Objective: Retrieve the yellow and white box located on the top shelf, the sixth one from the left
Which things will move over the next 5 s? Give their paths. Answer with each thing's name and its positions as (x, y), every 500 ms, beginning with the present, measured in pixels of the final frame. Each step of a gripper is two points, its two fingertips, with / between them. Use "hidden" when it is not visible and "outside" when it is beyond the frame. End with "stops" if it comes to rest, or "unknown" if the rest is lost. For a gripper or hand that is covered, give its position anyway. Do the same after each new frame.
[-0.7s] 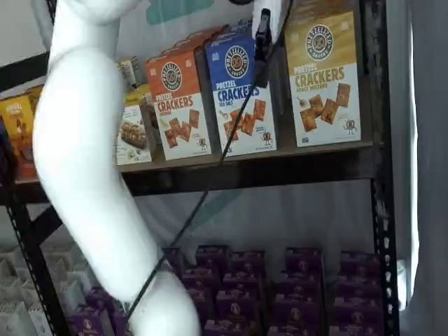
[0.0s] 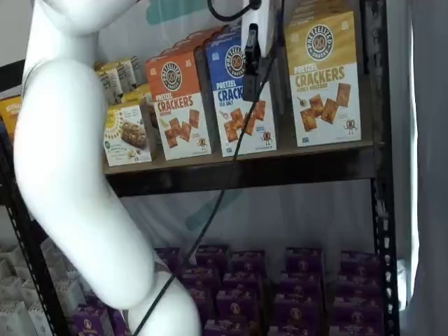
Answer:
robot gripper: (249, 100)/(255, 92) (250, 79)/(257, 76) (251, 57)/(258, 59) (268, 50)/(270, 52) (288, 44)/(284, 46) (296, 49)/(295, 48) (298, 49)/(298, 47) (300, 50)/(300, 47) (303, 52)/(303, 49) (303, 56)/(303, 52) (304, 57)/(304, 52)

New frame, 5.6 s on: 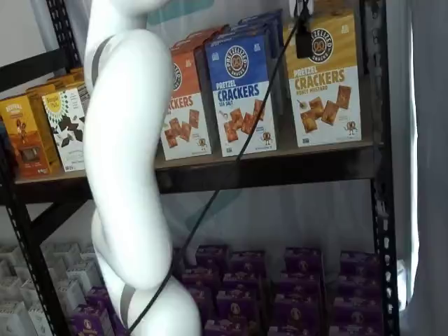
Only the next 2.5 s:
yellow and white pretzel crackers box: (324, 81) (323, 80) (322, 78) (310, 89) (295, 103) (280, 118)
robot gripper: (305, 57)/(305, 52) (304, 55)/(304, 51) (303, 54)/(303, 50) (289, 65)/(290, 60) (272, 81)/(274, 74) (254, 96)/(258, 87)

